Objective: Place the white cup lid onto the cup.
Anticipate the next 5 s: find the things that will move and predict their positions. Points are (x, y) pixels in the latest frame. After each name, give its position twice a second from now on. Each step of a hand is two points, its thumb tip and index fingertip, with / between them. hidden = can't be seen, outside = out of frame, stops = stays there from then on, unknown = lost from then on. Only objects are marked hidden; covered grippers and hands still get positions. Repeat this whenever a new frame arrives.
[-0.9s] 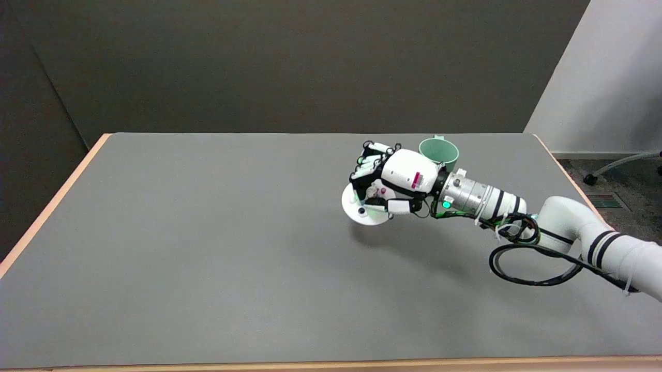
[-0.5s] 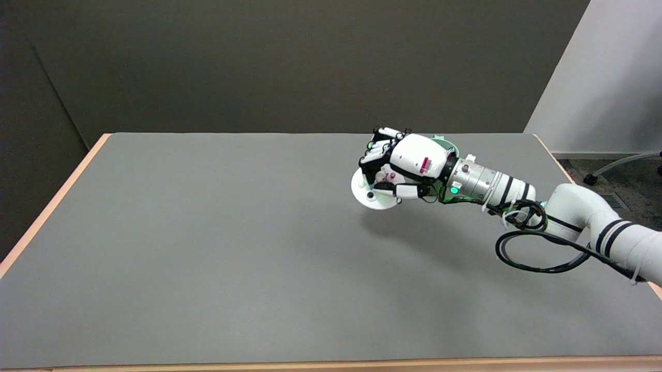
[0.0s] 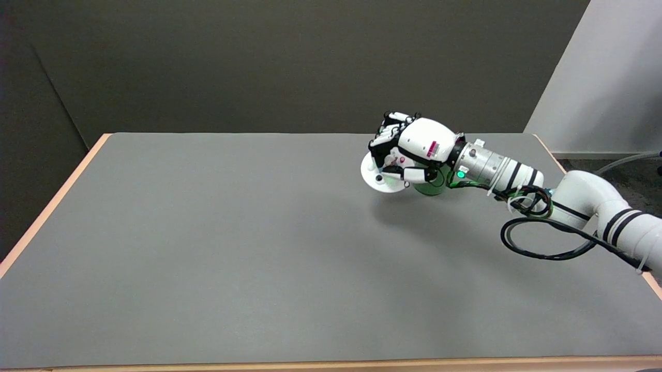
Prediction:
white cup lid: (386, 170) (394, 157) (407, 146) (423, 140) (435, 138) (441, 142) (442, 142) (441, 142) stops
white robot hand: (383, 172)/(380, 164) (390, 156)/(387, 149) (403, 145)/(401, 138) (418, 138)/(416, 130) (431, 135)/(429, 128) (437, 137)/(435, 130) (438, 137)/(436, 130) (438, 137)/(436, 130) (436, 140)/(435, 133) stops

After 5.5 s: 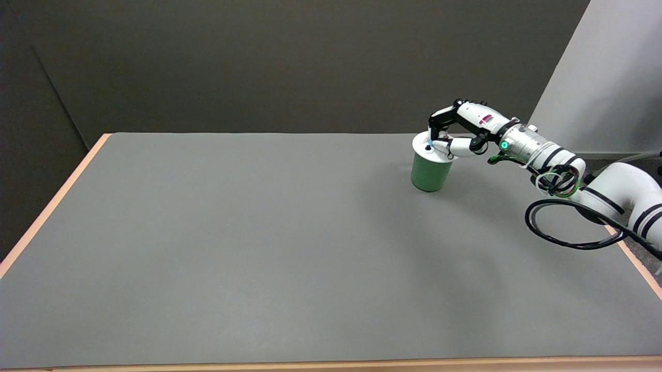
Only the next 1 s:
white robot hand: (435, 144)/(434, 136) (448, 131)/(442, 116) (460, 119)/(450, 95)

